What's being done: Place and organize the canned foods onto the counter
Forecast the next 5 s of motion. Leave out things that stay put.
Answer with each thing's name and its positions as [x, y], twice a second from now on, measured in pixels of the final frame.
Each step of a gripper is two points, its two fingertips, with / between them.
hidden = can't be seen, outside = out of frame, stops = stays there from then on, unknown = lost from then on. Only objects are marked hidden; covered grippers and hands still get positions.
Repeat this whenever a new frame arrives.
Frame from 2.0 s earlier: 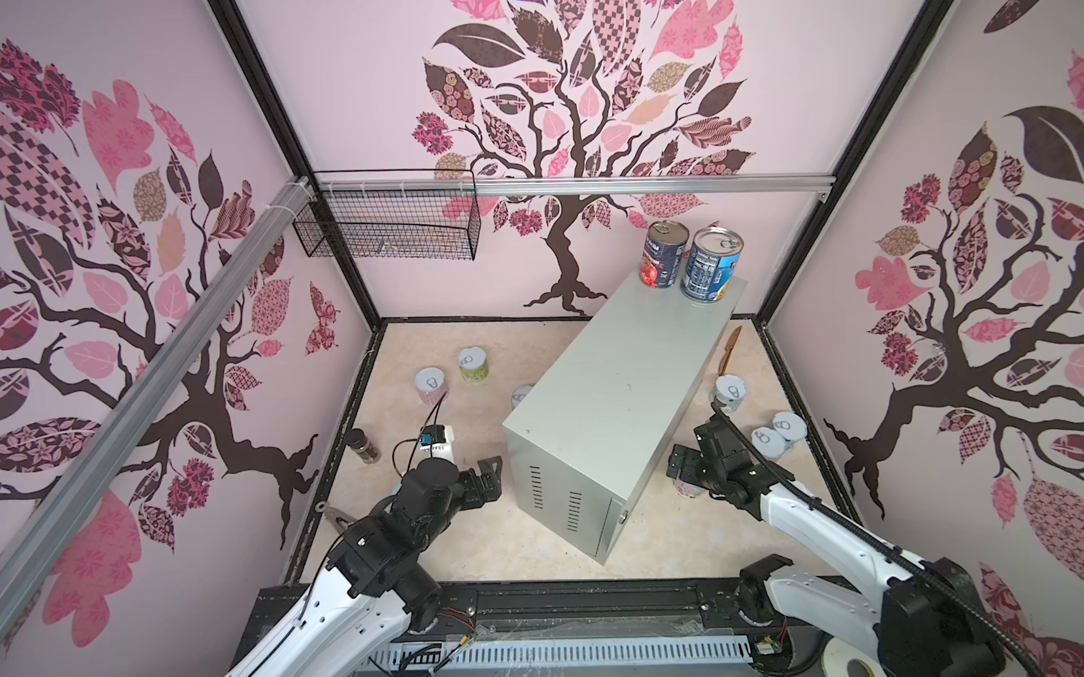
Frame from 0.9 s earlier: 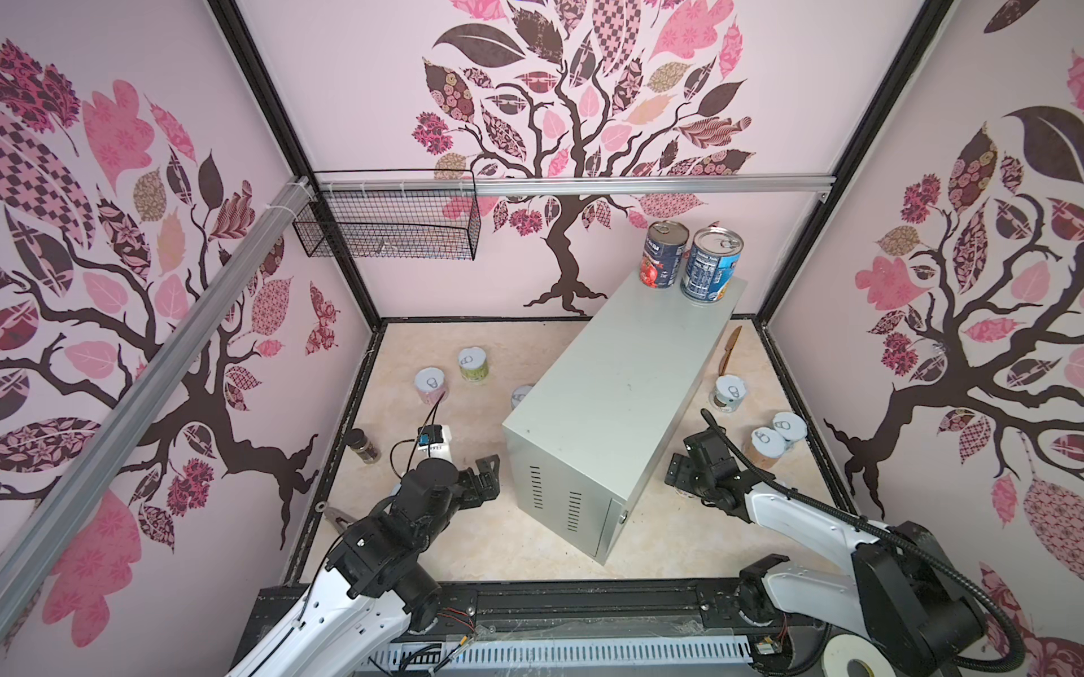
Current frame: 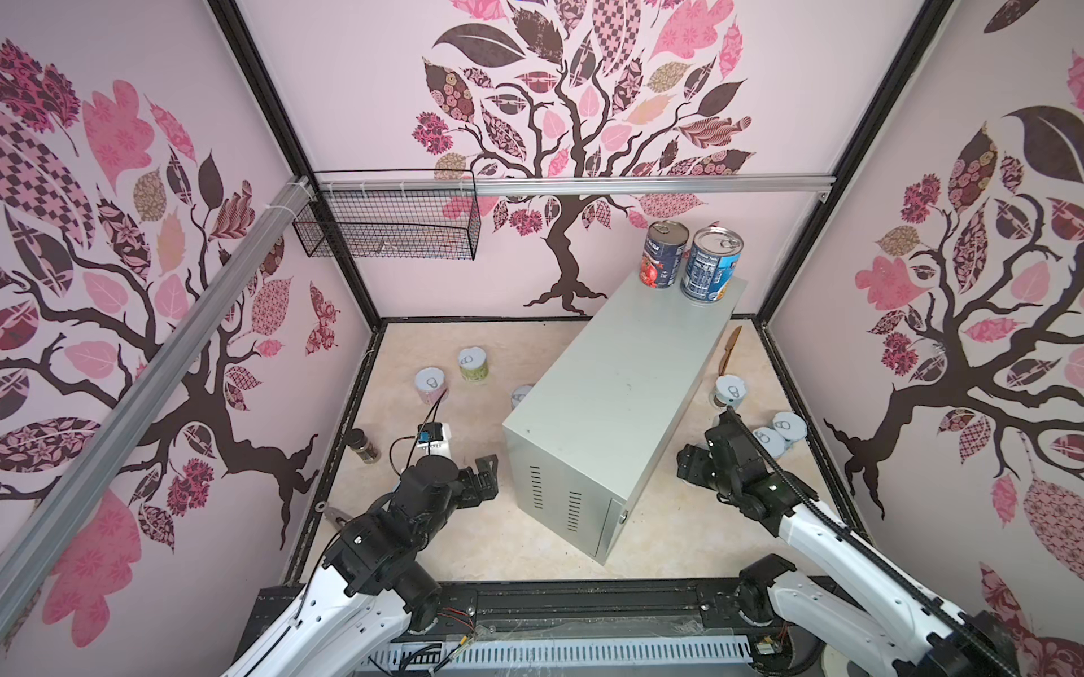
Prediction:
small pink-labelled can: hidden hidden [732, 381] [721, 359] [703, 322] [698, 305] stops
robot's left gripper: [453, 466]/[497, 460] [432, 441]/[481, 437] [424, 424]/[476, 423] [427, 413]/[480, 417] [431, 410]/[484, 415] [434, 412]/[486, 415] [440, 411]/[491, 415] [441, 411]/[492, 415] [438, 410]/[489, 413] [428, 407]/[481, 408] [427, 408]/[480, 409]
robot's right gripper: [679, 456]/[711, 466] [692, 420]/[725, 428] [715, 380]/[753, 383] [696, 333]/[736, 332] [677, 310]/[717, 309] [675, 295]/[715, 293] [674, 301]/[714, 300] [667, 296]/[713, 294] [668, 289]/[720, 288] [708, 299]/[744, 301] [693, 314]/[713, 314]

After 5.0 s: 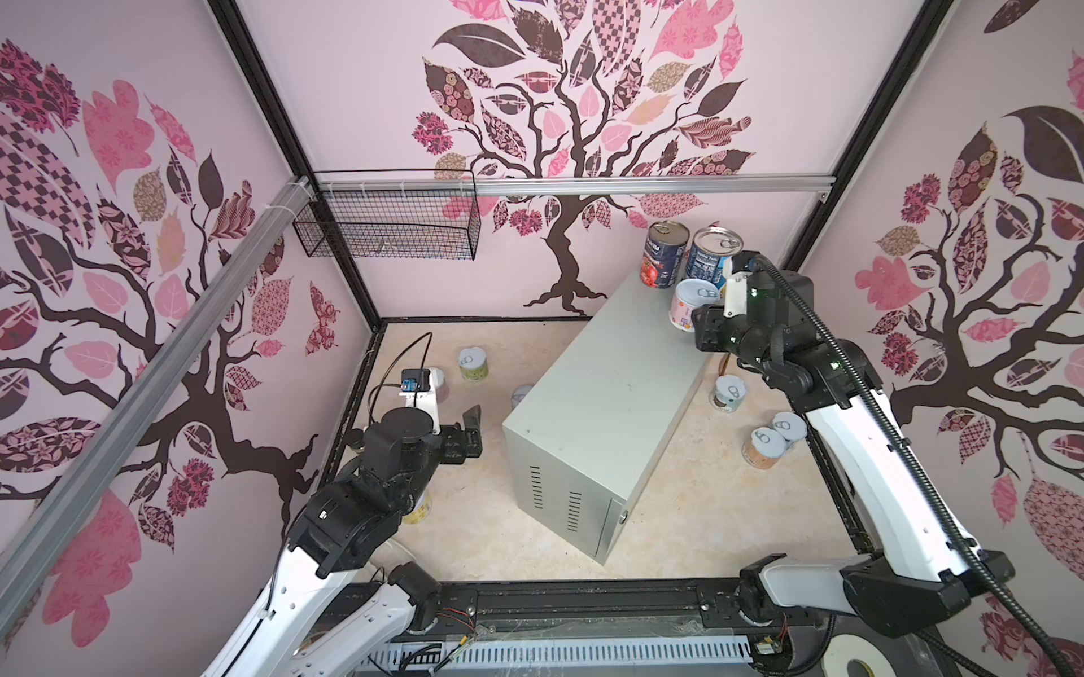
robot's left gripper: [427, 408]/[480, 409] [426, 407]/[479, 408] [423, 396]/[477, 396] [424, 369]/[479, 367] [442, 357]/[488, 349] [446, 347]/[485, 340] [448, 352]/[484, 344] [455, 363]/[488, 354] [459, 369]/[486, 362] [460, 364]/[485, 357] [447, 332]/[475, 322]
robot's right gripper: [693, 314]/[713, 314] [682, 313]/[704, 313] [691, 330]/[723, 331] [711, 378]/[747, 381] [694, 432]/[728, 442] [677, 445]/[709, 455] [664, 460]/[696, 467] stops

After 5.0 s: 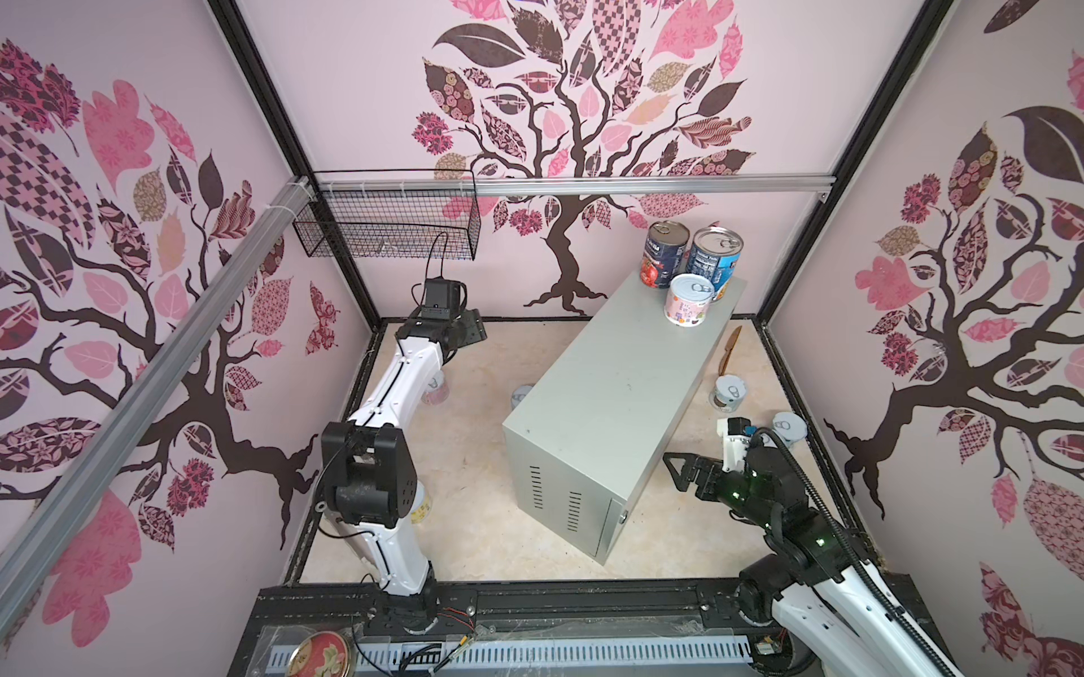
small green-labelled can: hidden hidden hidden [571, 315] [603, 322] [627, 315] [634, 315] [634, 315] [632, 315] [632, 315] [640, 309]
robot's left gripper: [447, 332]/[475, 322] [448, 328]/[480, 322] [488, 306]/[525, 312] [548, 306]/[584, 323] [580, 314]/[614, 332] [603, 304]/[636, 322] [609, 300]/[650, 323] [599, 277]/[645, 302] [599, 310]/[622, 323] [607, 310]/[624, 318] [617, 317]/[633, 324]

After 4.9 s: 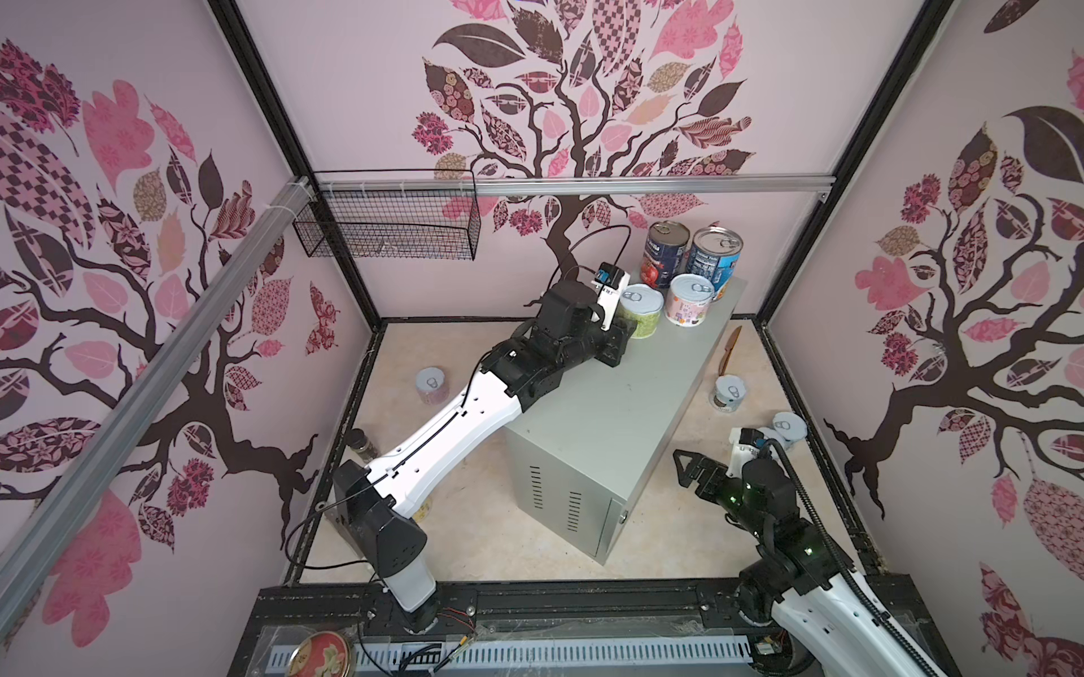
small green-labelled can: [639, 310] [643, 305] [647, 300] stops
robot's left gripper: [616, 315]/[632, 322] [619, 314]/[644, 324] [620, 311]/[648, 322] [625, 302]/[649, 310] [622, 299]/[654, 311] [577, 294]/[627, 311] [505, 343]/[554, 354] [474, 381]/[522, 384] [453, 423]/[500, 420] [449, 441]/[492, 429] [459, 448]/[500, 438]
robot's right gripper: [674, 453]/[706, 466] [674, 453]/[706, 465] [673, 453]/[705, 465] [672, 454]/[704, 465] [672, 455]/[704, 466] [692, 435]/[729, 457] [712, 417]/[754, 444] [720, 403]/[761, 431] [733, 393]/[768, 423] [719, 381]/[754, 407] [710, 378]/[745, 401]

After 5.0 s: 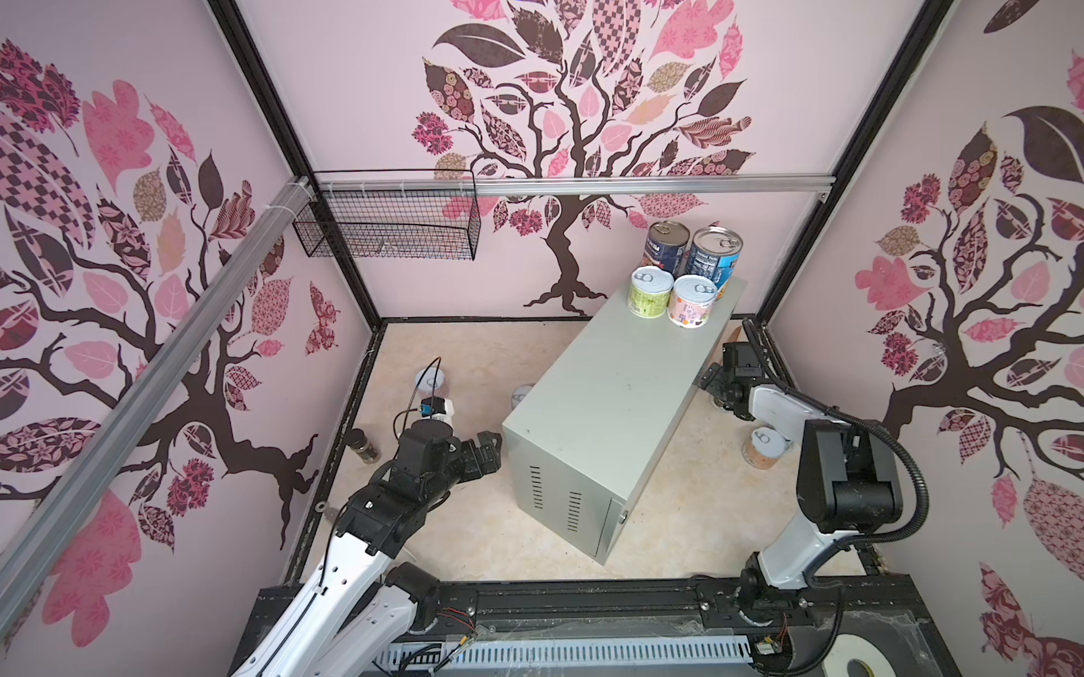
small pale teal and brown can: [728, 393] [727, 393] [727, 393] [727, 394] [725, 397] [728, 399] [735, 398] [742, 383] [742, 361] [731, 348] [720, 335]
robot's left gripper: [459, 448]/[500, 438] [462, 449]/[503, 439] [463, 449]/[503, 440] [463, 449]/[504, 440] [464, 449]/[504, 440] [465, 448]/[505, 441] [464, 448]/[505, 441] [469, 452]/[509, 446] [467, 465]/[511, 464] [463, 450]/[508, 450] [460, 430]/[507, 431]
robot's right gripper: [710, 378]/[745, 401] [714, 380]/[747, 402] [712, 379]/[746, 398] [712, 384]/[742, 399] [716, 384]/[743, 397] [719, 389]/[745, 407] [729, 381]/[750, 403] [738, 364]/[756, 388] [736, 342]/[757, 364] [735, 310]/[764, 324] [724, 302]/[755, 309]

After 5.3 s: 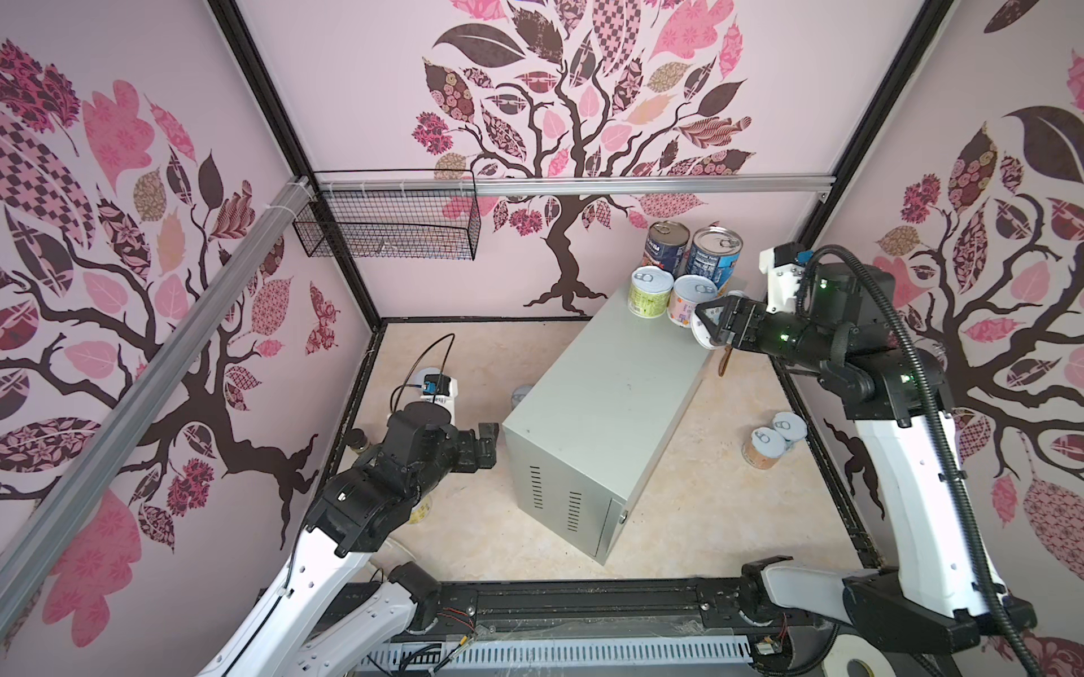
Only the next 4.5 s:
small pale teal and brown can: [713, 327] [685, 331] stops
robot's left gripper: [449, 426]/[498, 428] [437, 432]/[485, 430] [441, 437]/[488, 434] [442, 437]/[489, 435] [440, 437]/[487, 435] [439, 437]/[486, 434] [435, 423]/[483, 418] [437, 412]/[485, 404] [442, 404]/[484, 390] [474, 382]/[510, 369]
robot's right gripper: [697, 309]/[728, 315] [645, 321]/[683, 315] [655, 328]/[695, 320] [653, 333]/[693, 324] [643, 337]/[693, 324] [663, 316]/[718, 306] [736, 339]/[795, 339] [728, 408]/[774, 420] [693, 440]/[733, 454] [695, 441]/[732, 463]

